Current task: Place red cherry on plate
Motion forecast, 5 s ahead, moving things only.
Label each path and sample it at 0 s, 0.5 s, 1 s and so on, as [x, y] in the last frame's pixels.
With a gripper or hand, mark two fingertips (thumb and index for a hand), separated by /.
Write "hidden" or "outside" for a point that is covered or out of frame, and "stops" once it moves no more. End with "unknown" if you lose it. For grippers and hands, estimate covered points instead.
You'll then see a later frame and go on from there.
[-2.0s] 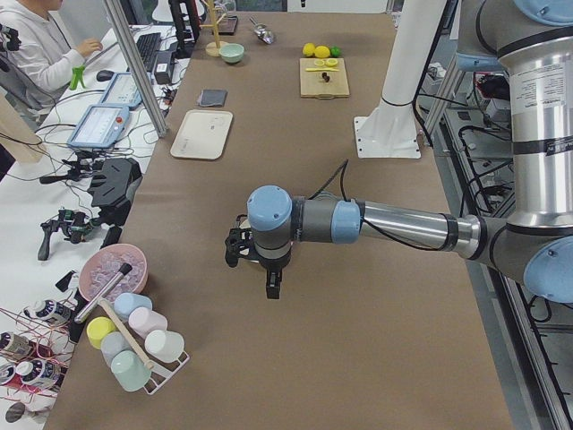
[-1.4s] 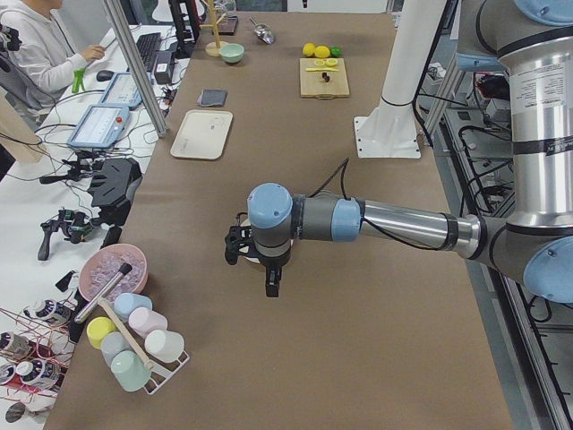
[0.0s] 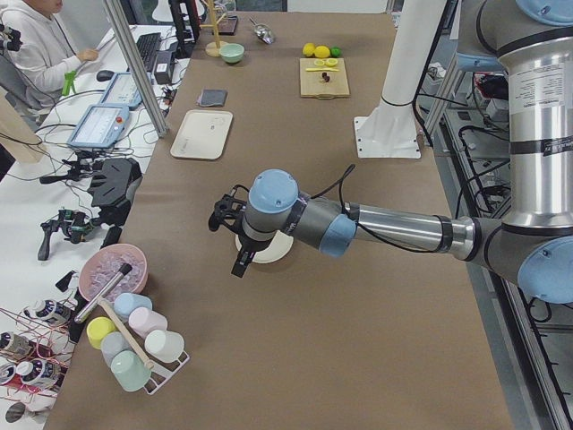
round cream plate: [264, 238] [264, 238] [264, 238] [264, 238] [264, 238] [263, 206] [261, 173] [261, 142] [273, 137] [285, 132] [287, 131]
human hand on the left: [92, 49]/[98, 54] [95, 49]/[101, 54] [98, 48]/[103, 54] [99, 47]/[105, 54] [99, 47]/[105, 54] [99, 46]/[105, 53] [99, 45]/[105, 52] [99, 47]/[105, 54] [97, 81]/[104, 90] [95, 115]/[104, 126] [95, 122]/[104, 134]
robot's left gripper: [238, 271]/[253, 242] [234, 264]/[249, 237] [243, 264]/[254, 239] [246, 269]/[256, 246] [254, 270]/[261, 254] [259, 260]/[259, 258] [258, 215]/[259, 214] [253, 163]/[253, 162] [276, 146]/[276, 145] [284, 149]/[284, 147] [261, 147]/[264, 132]
robot's right gripper: outside outside [294, 19]/[292, 13] [293, 29]/[291, 22] [293, 30]/[291, 23] [293, 30]/[291, 23] [293, 29]/[291, 23] [293, 29]/[291, 23] [293, 29]/[291, 23] [293, 29]/[291, 23] [293, 36]/[293, 30]

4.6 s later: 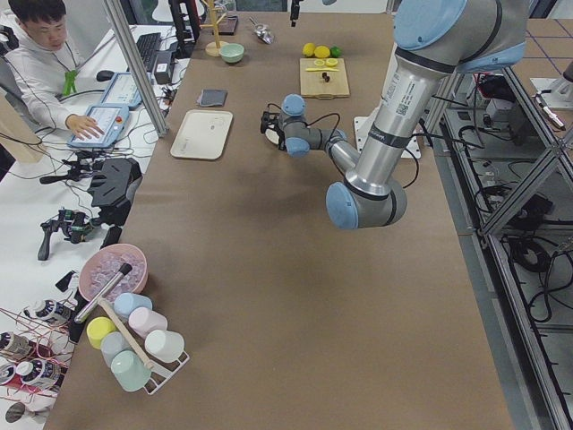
dark red cherry: [327, 79] [327, 79] [327, 79] [327, 79] [327, 79] [327, 80] [328, 81] [328, 82] [325, 82] [322, 82] [316, 88]
human hand on the left: [95, 122]/[104, 133] [95, 122]/[104, 134] [93, 121]/[101, 133] [86, 116]/[92, 128] [79, 112]/[82, 122] [76, 110]/[79, 120] [82, 113]/[85, 123] [86, 115]/[92, 126] [90, 118]/[97, 129] [94, 120]/[103, 133] [92, 107]/[102, 120]
robot's left gripper: [282, 149]/[282, 145] [254, 147]/[257, 131] [217, 188]/[230, 167] [218, 244]/[232, 218] [219, 251]/[232, 224] stops
robot's right gripper: [293, 30]/[291, 24] [294, 39]/[294, 33] [300, 52]/[300, 45] [304, 67]/[303, 58] [309, 80]/[307, 70] [319, 83]/[316, 73] [326, 86]/[322, 76] [329, 87]/[326, 79] [328, 86]/[326, 81] [327, 84]/[326, 80] [326, 79]/[325, 75]

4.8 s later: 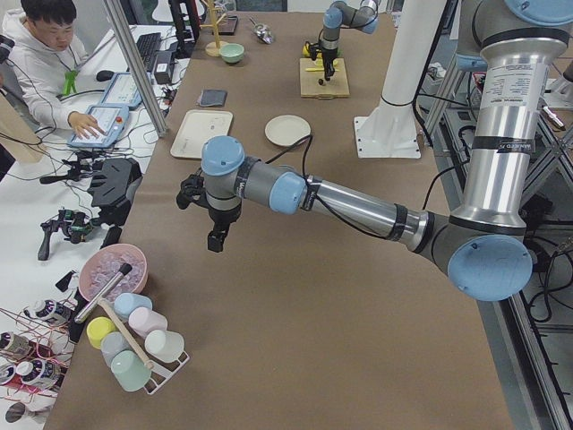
dark red cherry: [328, 79] [318, 91] [309, 104] [301, 116] [300, 123] [299, 130] stops
dark red cherry: [321, 82] [311, 94] [301, 106] [292, 117] [291, 123] [291, 130] stops
human hand on the left: [96, 121]/[106, 134] [89, 93]/[98, 105] [82, 66]/[89, 75] [76, 42]/[83, 49] [78, 46]/[84, 53] stops
robot's left gripper: [219, 250]/[232, 223] [220, 250]/[233, 224] [221, 252]/[234, 225] [223, 250]/[235, 223] [223, 249]/[236, 222] [232, 260]/[243, 232] [252, 280]/[258, 251] [258, 293]/[262, 262] stops
robot's right gripper: [327, 82]/[326, 79] [324, 78]/[323, 75] [317, 92]/[316, 89] [302, 118]/[302, 115] [296, 129]/[297, 125] [293, 126]/[296, 114] [277, 79]/[278, 68] [272, 40]/[270, 29] [293, 19]/[290, 11] [300, 8]/[299, 1] [302, 2]/outside

